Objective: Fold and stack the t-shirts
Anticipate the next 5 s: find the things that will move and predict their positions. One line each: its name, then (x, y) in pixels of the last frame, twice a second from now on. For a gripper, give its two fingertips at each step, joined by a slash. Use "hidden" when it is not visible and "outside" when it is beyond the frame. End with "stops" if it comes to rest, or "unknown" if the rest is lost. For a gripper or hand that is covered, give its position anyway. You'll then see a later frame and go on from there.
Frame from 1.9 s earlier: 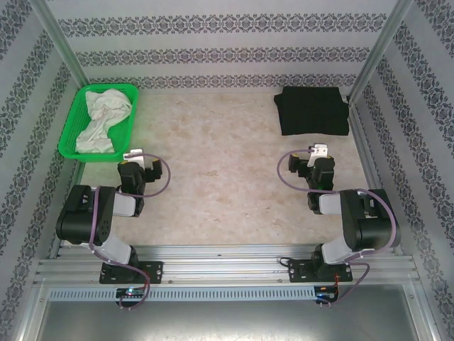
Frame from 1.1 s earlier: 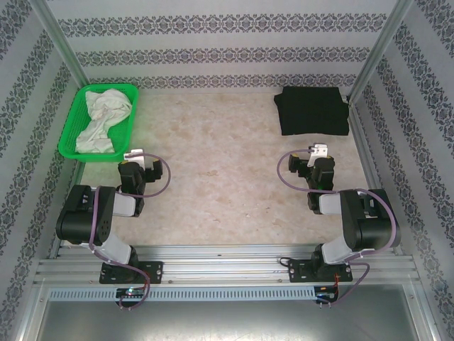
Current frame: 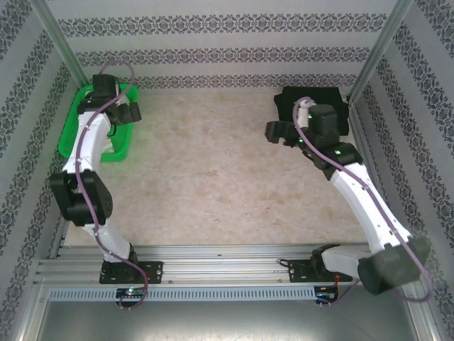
white t-shirt with black print: (104, 119) (104, 119) (104, 118) (103, 113) (103, 108) (132, 86) (214, 91) (225, 151) (218, 158) stops
robot's left gripper: (107, 120)/(133, 114) (99, 142)/(119, 134) (85, 147)/(103, 137) (95, 146)/(98, 144) (95, 117)/(96, 117) (124, 44)/(125, 44) (191, 53)/(192, 52) (183, 166)/(184, 166) (162, 175)/(180, 163) (181, 194)/(198, 189) (187, 190)/(200, 191)
robot's right gripper: (270, 127)/(295, 128) (238, 140)/(261, 140) (237, 144)/(259, 146) (240, 144)/(262, 146) (241, 141)/(264, 143) (245, 130)/(266, 135) (269, 125)/(287, 136) (266, 141)/(285, 152) (247, 152)/(268, 160) (239, 159)/(260, 163) (237, 166)/(258, 169)

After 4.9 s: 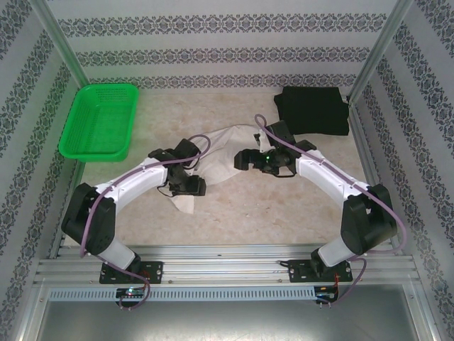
robot's left gripper: (188, 193)/(201, 194) (189, 192)/(199, 195) (191, 191)/(192, 191) (187, 182)/(197, 185) (170, 184)/(186, 183) (157, 200)/(172, 193) (160, 209)/(170, 202) (164, 211)/(172, 205) (162, 210)/(170, 204) (148, 183)/(157, 176) (149, 172)/(161, 165)
robot's right gripper: (237, 165)/(257, 168) (244, 166)/(265, 170) (246, 166)/(266, 171) (247, 164)/(267, 169) (227, 170)/(244, 178) (196, 185)/(207, 196) (183, 195)/(192, 206) (181, 194)/(189, 204) (184, 195)/(187, 199) (188, 177)/(188, 177) (200, 153)/(201, 153)

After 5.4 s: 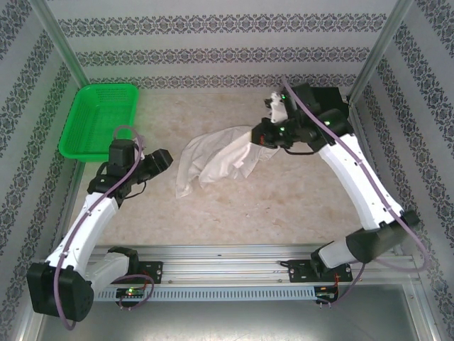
white t-shirt with black print: (221, 155) (230, 165) (236, 172) (237, 174) (237, 175) (238, 175) (239, 177) (240, 177) (240, 177) (240, 177) (246, 165)
robot's left gripper: (159, 164)/(170, 157) (178, 183)/(190, 176) (176, 196)/(189, 190) (167, 201)/(181, 194) (170, 206)/(172, 205) (170, 188)/(171, 188) (168, 181)/(168, 181) (168, 184)/(168, 184) (168, 187)/(168, 187) (168, 187)/(168, 187) (168, 167)/(168, 167)
robot's right gripper: (250, 139)/(251, 140) (298, 170)/(298, 170) (322, 184)/(323, 184) (322, 182)/(323, 182) (323, 193)/(324, 193) (316, 207)/(318, 209) (309, 199)/(323, 211) (321, 190)/(331, 200) (317, 192)/(324, 199) (320, 201)/(322, 203) (329, 160)/(329, 160)

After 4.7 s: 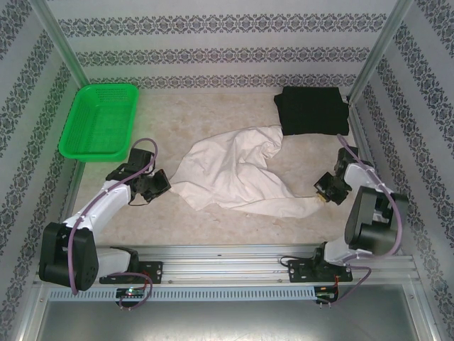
white t-shirt with black print: (240, 177) (250, 156) (243, 121) (215, 116) (235, 121) (229, 89) (208, 82) (211, 123) (215, 165) (213, 165) (212, 162)
robot's left gripper: (168, 187)/(168, 187) (160, 137)/(160, 137) (125, 55)/(125, 55) (106, 28)/(106, 28) (128, 7)/(128, 7) outside outside (136, 156)/(136, 156) (129, 204)/(129, 204) (123, 204)/(123, 204) (123, 181)/(123, 181)
robot's right gripper: (321, 196)/(321, 196) (336, 136)/(336, 136) (362, 64)/(363, 65) (366, 56)/(366, 57) (347, 34)/(347, 34) outside outside (304, 154)/(304, 154) (307, 200)/(308, 201) (308, 194)/(309, 195) (302, 172)/(303, 172)

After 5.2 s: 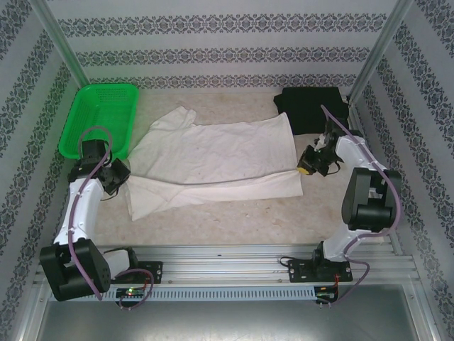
robot's left gripper: (124, 177)/(124, 176) (125, 170)/(125, 170) (132, 161)/(132, 161) (133, 157)/(133, 157) (133, 153)/(133, 153) (135, 152)/(135, 152) (131, 145)/(149, 130) (133, 206)/(147, 191) (131, 212)/(143, 198) (134, 199)/(135, 198) (115, 209)/(128, 195)
robot's right gripper: (299, 169)/(300, 170) (297, 167)/(297, 168) (297, 168)/(297, 169) (295, 163)/(296, 163) (293, 163)/(293, 163) (295, 164)/(296, 164) (296, 155)/(309, 163) (293, 178)/(304, 187) (292, 182)/(302, 190) (291, 181)/(300, 189) (290, 172)/(301, 181)

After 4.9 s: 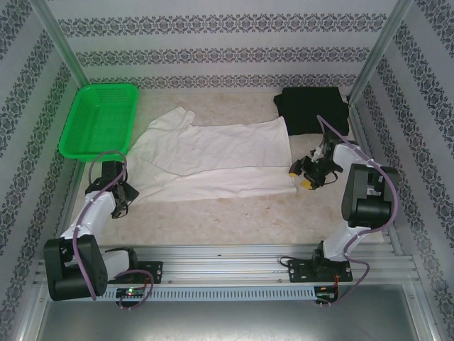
robot's left gripper: (119, 208)/(130, 196) (143, 179)/(157, 168) (163, 187)/(173, 180) (161, 187)/(168, 183) (162, 191)/(169, 185) (163, 189)/(167, 185) (165, 181)/(165, 181) (169, 168)/(169, 168) (176, 160)/(176, 160) (168, 155)/(182, 146) (146, 183)/(161, 170)
robot's right gripper: (291, 176)/(301, 184) (284, 153)/(300, 164) (279, 149)/(295, 159) (270, 149)/(286, 157) (253, 154)/(270, 155) (242, 166)/(258, 163) (240, 167)/(256, 165) (237, 170)/(254, 166) (237, 170)/(254, 167) (247, 173)/(267, 174) (261, 173)/(281, 182)

